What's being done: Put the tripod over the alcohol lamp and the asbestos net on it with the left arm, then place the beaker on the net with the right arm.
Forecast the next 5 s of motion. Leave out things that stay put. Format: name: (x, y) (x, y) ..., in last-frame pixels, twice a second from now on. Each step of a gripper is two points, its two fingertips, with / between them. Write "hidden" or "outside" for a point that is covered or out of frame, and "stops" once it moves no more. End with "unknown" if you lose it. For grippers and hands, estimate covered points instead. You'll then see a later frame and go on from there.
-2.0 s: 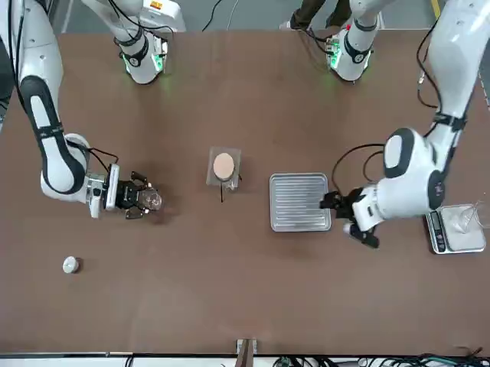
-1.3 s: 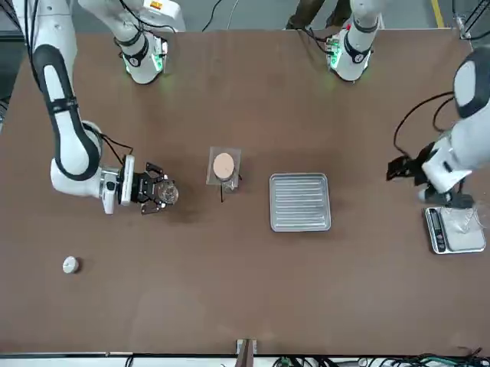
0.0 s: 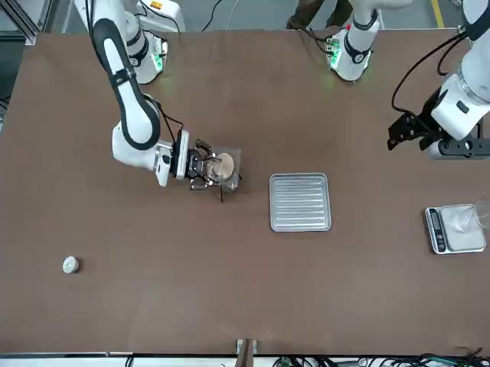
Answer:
clear glass beaker: (217, 169) (221, 164) (222, 163) stops
left gripper: (222, 160)/(220, 181) (227, 155)/(224, 177) (229, 153)/(225, 174) (230, 151)/(226, 172) (231, 150)/(227, 170) (231, 149)/(228, 169) (231, 148)/(228, 170) (230, 146)/(226, 173) (229, 144)/(224, 176) (226, 146)/(222, 179) (219, 150)/(215, 183)
right gripper: (389, 150)/(389, 140) (398, 143)/(398, 133) (397, 138)/(397, 128) (398, 138)/(398, 128) (398, 137)/(398, 128) (397, 137)/(396, 127) (397, 137)/(397, 127) (397, 136)/(397, 127) (397, 136)/(397, 126) (392, 135)/(392, 125) (392, 135)/(392, 125)

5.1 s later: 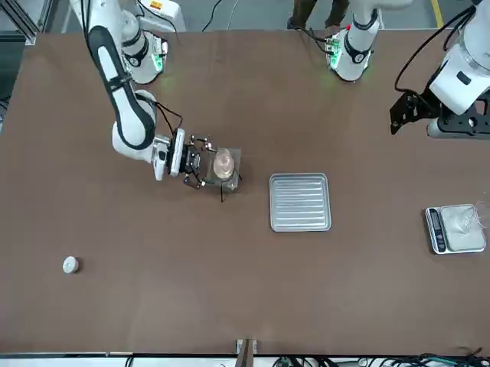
left gripper: (217, 151)/(214, 183) (208, 150)/(204, 182) (191, 154)/(186, 188) (182, 159)/(176, 195) (167, 171)/(160, 207) (147, 194)/(131, 227) (129, 218)/(105, 244) (119, 231)/(92, 246) (109, 232)/(82, 239) (97, 222)/(67, 228) (84, 210)/(51, 215)

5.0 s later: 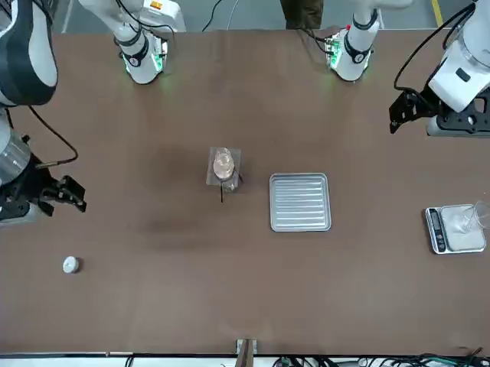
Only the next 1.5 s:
left gripper: (84, 210)/(51, 215) (76, 174)/(41, 171) (77, 175)/(44, 170) (78, 175)/(46, 168)

